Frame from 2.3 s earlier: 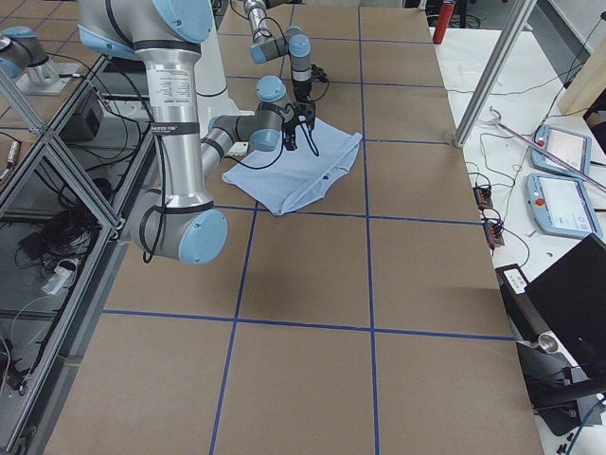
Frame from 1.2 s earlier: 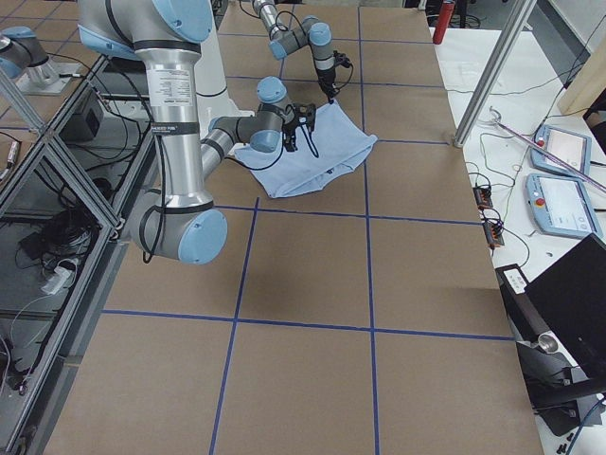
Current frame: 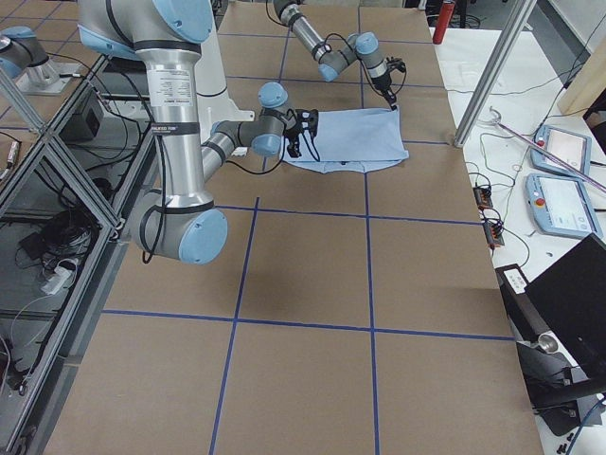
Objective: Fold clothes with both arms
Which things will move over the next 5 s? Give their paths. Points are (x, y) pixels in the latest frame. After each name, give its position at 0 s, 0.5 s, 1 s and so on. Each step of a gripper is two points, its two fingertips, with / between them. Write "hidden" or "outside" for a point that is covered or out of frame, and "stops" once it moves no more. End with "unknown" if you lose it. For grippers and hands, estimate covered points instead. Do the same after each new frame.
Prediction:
robot's left gripper: (394, 110)/(394, 110) (400, 111)/(401, 112) (394, 102)/(399, 108) (372, 82)/(378, 90) (355, 73)/(360, 80) (352, 74)/(357, 80) (349, 77)/(353, 84) (345, 81)/(349, 88) stops
robot's right gripper: (302, 134)/(300, 155) (302, 134)/(300, 155) (305, 129)/(304, 150) (306, 134)/(307, 151) (303, 144)/(306, 159) (297, 151)/(301, 164) (297, 154)/(302, 167) (301, 160)/(306, 172) (303, 169)/(308, 181) (326, 155)/(332, 167) (338, 152)/(345, 163)

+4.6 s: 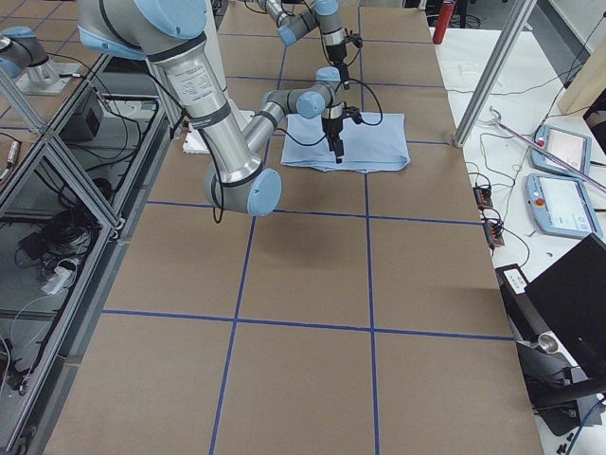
robot's left gripper: (342, 84)/(347, 90) (342, 84)/(347, 91) (342, 84)/(347, 91) (342, 84)/(347, 91) (342, 84)/(347, 91) (342, 84)/(347, 91) (341, 85)/(346, 92) (334, 89)/(340, 95) (307, 102)/(316, 108) (290, 106)/(300, 114) (285, 107)/(295, 115)
robot's right gripper: (332, 152)/(339, 163) (338, 154)/(345, 165) (337, 157)/(344, 167) (337, 156)/(343, 166) (336, 159)/(342, 169) (342, 166)/(349, 176) (348, 169)/(355, 181) (350, 151)/(357, 165) (333, 134)/(337, 151) (327, 128)/(329, 146) (326, 128)/(328, 145)

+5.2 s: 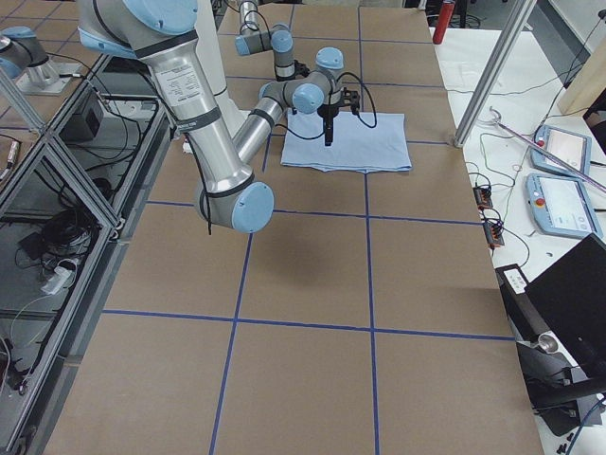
robot's right gripper: (326, 128)/(328, 146) (326, 128)/(328, 146) (326, 129)/(327, 147) (316, 128)/(314, 145) (300, 129)/(291, 144) (290, 140)/(278, 153) (289, 146)/(276, 159) (288, 150)/(276, 163) stops

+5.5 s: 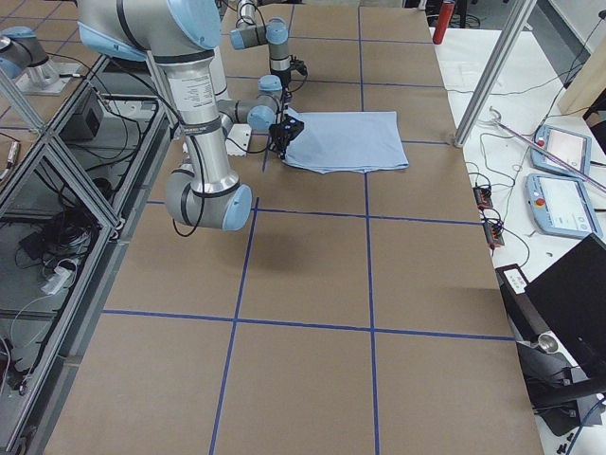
light blue shirt: (343, 141) (337, 139) (331, 136) (322, 136) (321, 137) (327, 138) (332, 138) (335, 137) stops
robot's left gripper: (285, 110)/(286, 110) (285, 109)/(285, 109) (273, 101)/(273, 101) (257, 90)/(257, 91) (277, 92)/(277, 92) (309, 96)/(309, 96) (324, 95)/(324, 95) (353, 100)/(353, 100) (371, 97)/(377, 101) (377, 80)/(383, 87) (388, 33)/(389, 43)
robot's right gripper: (284, 157)/(283, 158) (287, 148)/(287, 149) (276, 132)/(275, 133) (258, 125)/(258, 125) (281, 130)/(281, 130) (313, 132)/(312, 133) (328, 133)/(328, 133) (358, 140)/(357, 141) (385, 142)/(376, 155) (402, 149)/(393, 168) (414, 200)/(415, 222)

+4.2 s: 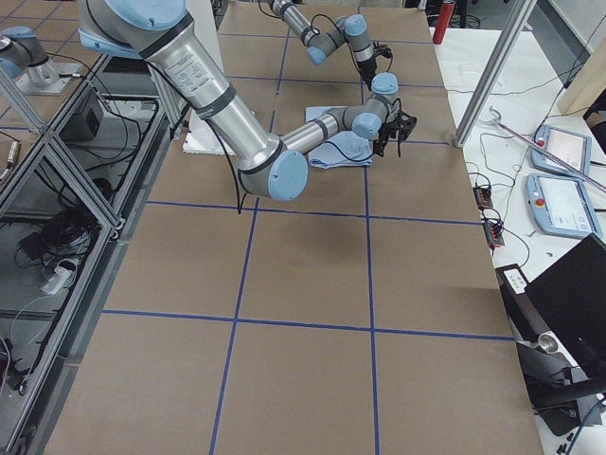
robot's left gripper: (372, 92)/(380, 98) (381, 64)/(386, 72) (389, 13)/(388, 24) outside outside outside outside outside stops
robot's right gripper: (392, 140)/(381, 156) (408, 167)/(402, 186) (413, 226)/(417, 251) (375, 287)/(383, 319) (345, 284)/(353, 319) (345, 271)/(351, 306) (343, 271)/(346, 305) (344, 280)/(347, 314) (344, 281)/(347, 316) stops

